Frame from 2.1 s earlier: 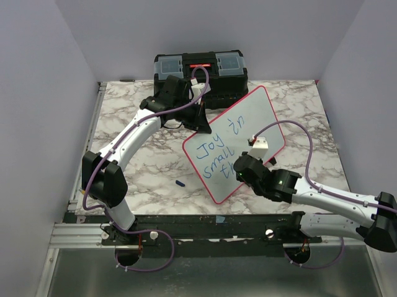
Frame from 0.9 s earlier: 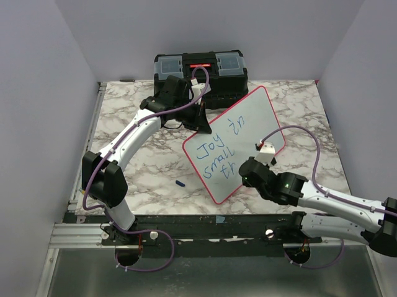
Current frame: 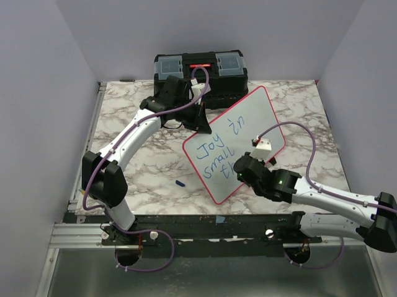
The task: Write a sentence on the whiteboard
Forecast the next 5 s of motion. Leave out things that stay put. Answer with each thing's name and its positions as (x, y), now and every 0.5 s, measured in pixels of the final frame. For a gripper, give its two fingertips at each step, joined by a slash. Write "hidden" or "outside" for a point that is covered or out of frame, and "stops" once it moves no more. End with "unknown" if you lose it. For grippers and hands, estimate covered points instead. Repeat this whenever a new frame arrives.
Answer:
white marker pen: (245, 170) (248, 174) (249, 172) (250, 168) (250, 164) (249, 166) (249, 167) (251, 172) (251, 169) (246, 164) (244, 162)
robot's right gripper: (239, 167)/(240, 167) (242, 172)/(243, 172) (243, 172)/(244, 173) (247, 163)/(248, 163) (247, 160)/(248, 160) (245, 163)/(246, 164) (245, 165)/(246, 165) (247, 170)/(248, 170) (248, 168)/(249, 168) (242, 162)/(243, 162) (241, 160)/(242, 160)

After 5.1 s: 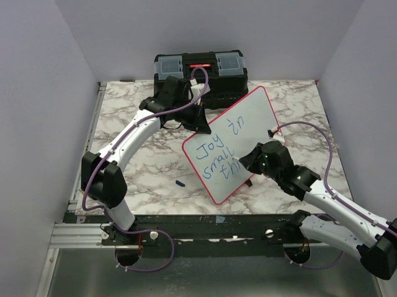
white marker pen: (244, 161) (248, 161) (252, 160) (252, 161) (251, 163) (252, 166) (253, 168) (253, 166) (252, 163) (251, 161) (251, 159)
robot's right gripper: (242, 159)/(243, 159) (245, 160)/(246, 160) (251, 157)/(252, 158) (248, 159)/(249, 159) (247, 160)/(248, 160) (249, 166)/(250, 166) (249, 166)/(250, 166) (248, 165)/(249, 165) (247, 162)/(248, 163) (247, 159)/(248, 159) (247, 155)/(248, 156)

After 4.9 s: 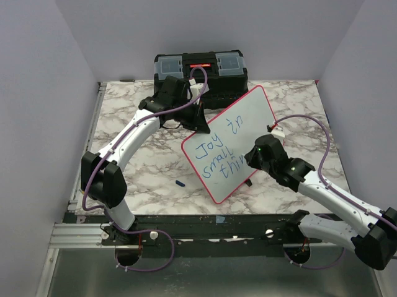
white marker pen: (251, 158) (252, 160) (256, 164) (259, 162) (261, 156) (260, 155) stops
robot's right gripper: (247, 156)/(248, 156) (249, 156)/(250, 156) (251, 162)/(252, 162) (255, 157)/(255, 157) (258, 152)/(259, 152) (258, 149)/(259, 150) (254, 148)/(255, 149) (250, 152)/(251, 152) (251, 154)/(252, 154) (254, 154)/(255, 155) (254, 150)/(255, 150)

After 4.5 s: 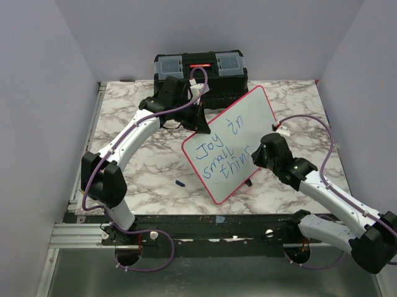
white marker pen: (258, 157) (258, 155) (259, 152) (259, 152) (261, 159) (262, 159) (261, 157) (260, 155) (261, 161) (263, 166) (260, 162)
robot's right gripper: (254, 155)/(255, 155) (254, 150)/(255, 151) (254, 150)/(255, 150) (254, 148)/(254, 149) (256, 157)/(257, 158) (257, 162)/(258, 163) (257, 153)/(258, 153) (255, 151)/(256, 152) (257, 160)/(257, 160) (257, 165)/(258, 166) (255, 161)/(256, 161)

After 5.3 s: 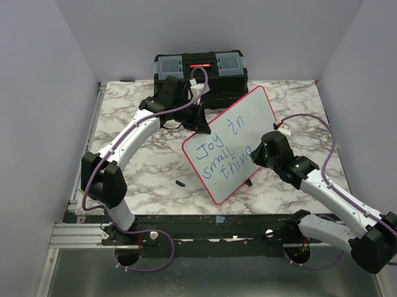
white marker pen: (257, 157) (263, 154) (265, 153) (266, 152) (265, 150) (265, 149) (264, 151) (265, 153) (266, 155) (270, 153) (275, 149)
robot's right gripper: (253, 154)/(254, 154) (259, 150)/(259, 150) (261, 152)/(262, 152) (264, 150)/(265, 150) (261, 147)/(262, 148) (259, 147)/(260, 148) (258, 148)/(259, 149) (258, 151)/(259, 151) (262, 156)/(263, 156) (260, 157)/(261, 157) (262, 139)/(263, 139)

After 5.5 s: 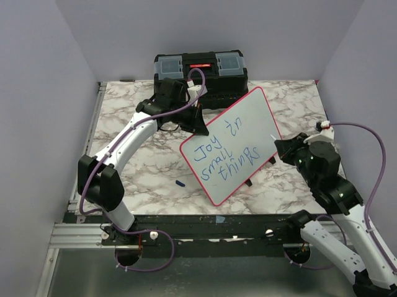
red-framed whiteboard: (234, 146) (237, 144) (241, 142) (245, 140) (248, 138) (249, 139) (248, 143) stops
white marker pen: (280, 144) (286, 148) (289, 149) stops
robot's left gripper: (208, 133)/(208, 133) (211, 132)/(211, 132) (218, 131)/(218, 131) (226, 130)/(226, 130) (228, 128)/(228, 128) (222, 129)/(224, 130) (218, 138)/(222, 139) (215, 143)/(223, 146) (207, 131)/(223, 136) (177, 151)/(192, 152) (171, 173)/(178, 169)
robot's right gripper: (278, 141)/(278, 141) (285, 145)/(285, 145) (288, 147)/(288, 147) stops

